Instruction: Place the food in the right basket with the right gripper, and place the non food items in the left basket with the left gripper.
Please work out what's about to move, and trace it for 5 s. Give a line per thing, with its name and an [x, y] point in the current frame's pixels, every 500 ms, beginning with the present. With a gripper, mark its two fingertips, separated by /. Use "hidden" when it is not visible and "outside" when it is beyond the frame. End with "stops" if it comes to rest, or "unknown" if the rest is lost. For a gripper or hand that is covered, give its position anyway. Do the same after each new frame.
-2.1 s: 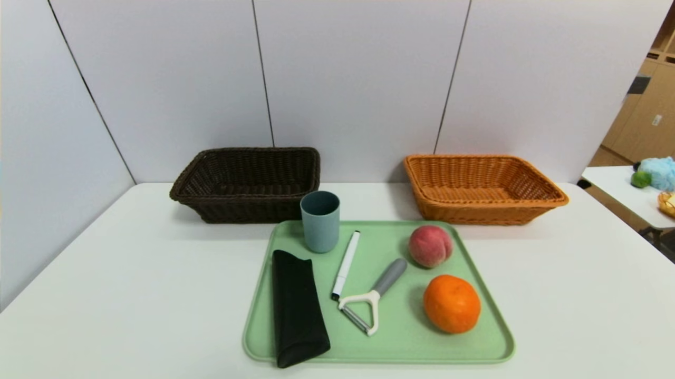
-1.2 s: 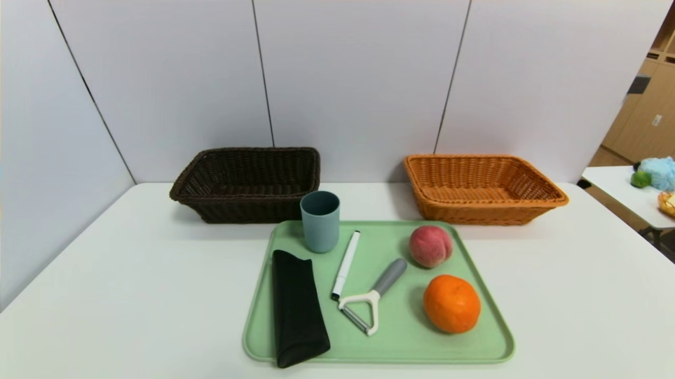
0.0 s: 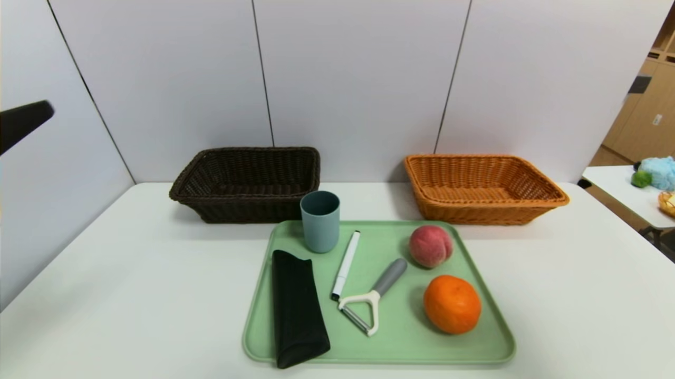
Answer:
orange: [452, 304] [452, 304] [452, 304] [452, 304] [452, 304] [452, 304] [453, 306] [454, 287] [482, 185] [563, 113] [534, 118]
left gripper: [53, 111]/[49, 104] [138, 110]/[135, 105] [147, 119]/[144, 115] [150, 130]/[147, 125] [151, 136]/[148, 130] [151, 137]/[148, 132] [149, 137]/[146, 132] [147, 137]/[144, 132] [149, 150]/[146, 145] [152, 160]/[149, 154] [153, 163]/[150, 158]
right gripper: outside [509, 92]/[512, 87] [445, 210]/[449, 204] [441, 279]/[447, 272] [434, 306]/[463, 283] [424, 316]/[469, 283] [420, 317]/[468, 285] [421, 290]/[465, 269] [448, 186]/[499, 179] [527, 111]/[579, 110] [504, 120]/[547, 116]

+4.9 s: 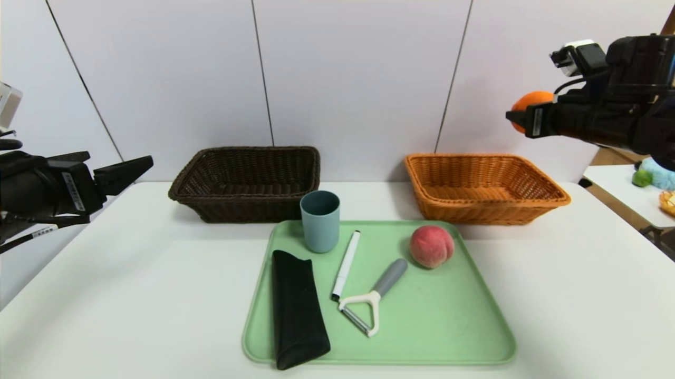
orange: [537, 113] [518, 151] [508, 169] [499, 182] [497, 184] [494, 183] stops
left gripper: [153, 163]/[150, 158] [153, 164]/[150, 159] [155, 166]/[151, 161] [157, 168]/[154, 163] [157, 171]/[154, 166] [157, 171]/[154, 166] [157, 170]/[154, 165] [157, 170]/[154, 165] [158, 173]/[155, 168] [159, 176]/[156, 170] [159, 179]/[155, 173]
right gripper: [506, 115]/[550, 112] [491, 152]/[529, 146] [482, 168]/[519, 162] [476, 180]/[511, 174] [474, 182]/[509, 176] [472, 180]/[509, 174] [470, 178]/[509, 173] [467, 181]/[509, 175] [459, 202]/[504, 193] [452, 223]/[500, 211] [438, 235]/[487, 221]

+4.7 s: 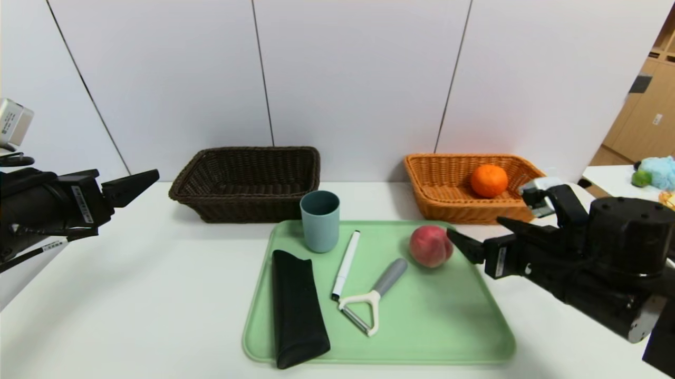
pink peach: [431, 246] [431, 246] [431, 246] [433, 240] [442, 207] [458, 158] [471, 138] [472, 146] [461, 169] [455, 182] [455, 192]
right gripper: [448, 233]/[498, 219] [429, 237]/[477, 223] [410, 241]/[457, 228] [399, 233]/[446, 222] [407, 201]/[459, 193] [421, 154]/[478, 149] [437, 135]/[487, 132] [443, 145]/[485, 140] [435, 167]/[474, 162] [430, 175]/[469, 170] [426, 173]/[470, 170]

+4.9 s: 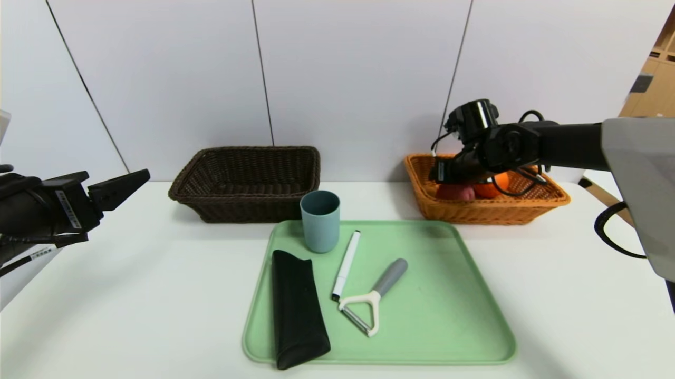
grey and white peeler: [373, 296] [373, 296] [373, 296] [373, 296] [373, 296] [373, 296] [373, 296] [373, 296] [382, 298] [392, 300] [428, 254]
left gripper: [149, 177]/[146, 172] [150, 179]/[147, 174] [152, 182]/[149, 177] [150, 188]/[147, 182] stops
right gripper: [428, 177]/[470, 173] [411, 150]/[468, 155] [398, 134]/[468, 149] [405, 187]/[475, 215] [389, 244]/[461, 273] [376, 257]/[444, 286] [365, 268]/[429, 295] [361, 272]/[414, 294] [377, 279]/[402, 288] [388, 281]/[405, 286] [419, 234]/[438, 237]

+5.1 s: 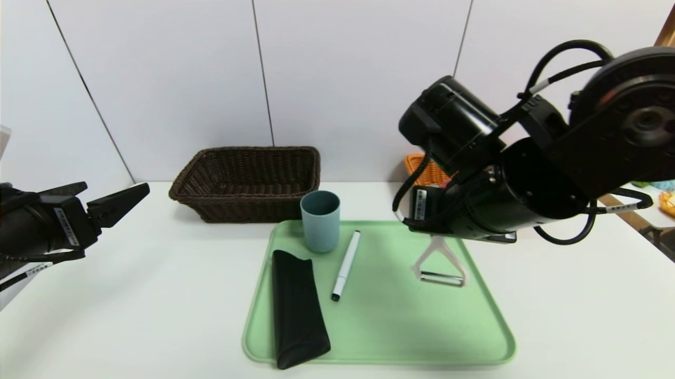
grey and white peeler: [439, 238] [388, 178] [337, 119] [294, 99] [281, 145] [281, 171] [274, 192] stops
left gripper: [149, 191]/[146, 185] [148, 192]/[145, 186] [147, 193]/[144, 188] [148, 197]/[145, 191] [151, 202]/[148, 197] [152, 202]/[148, 197] [151, 200]/[148, 195] [152, 192]/[148, 187] [168, 189]/[165, 183] [210, 221]/[208, 216] [249, 254]/[243, 248]
right gripper: [429, 218]/[448, 220] [379, 165]/[398, 166] [329, 113]/[347, 111] [286, 99]/[303, 95] [273, 146]/[288, 142] [274, 162]/[297, 155] [299, 151]/[337, 141] [419, 109]/[451, 107] [565, 113]/[581, 115] outside outside

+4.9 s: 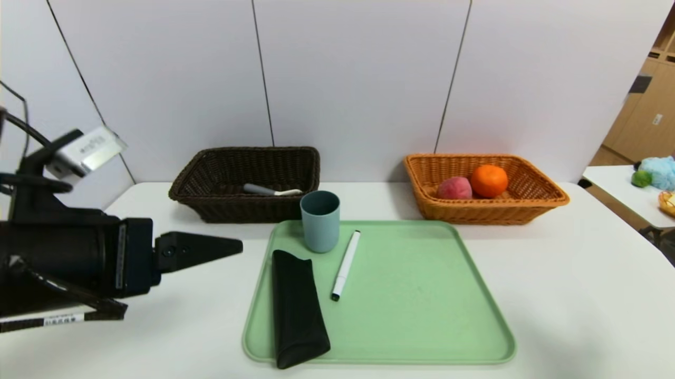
black glasses case: [298, 310] [298, 310] [298, 310] [298, 310] [298, 310] [293, 304] [279, 276] [263, 222] [203, 118] [196, 119] [212, 140]
left gripper: [242, 248]/[239, 243] [269, 268]/[253, 262] [296, 287]/[266, 282] [319, 301]/[274, 296] [321, 301]/[264, 297] [312, 304]/[266, 301] [294, 285]/[265, 283] [274, 241]/[248, 237] [224, 150]/[200, 150] [219, 148]/[197, 148] [231, 163]/[212, 163]

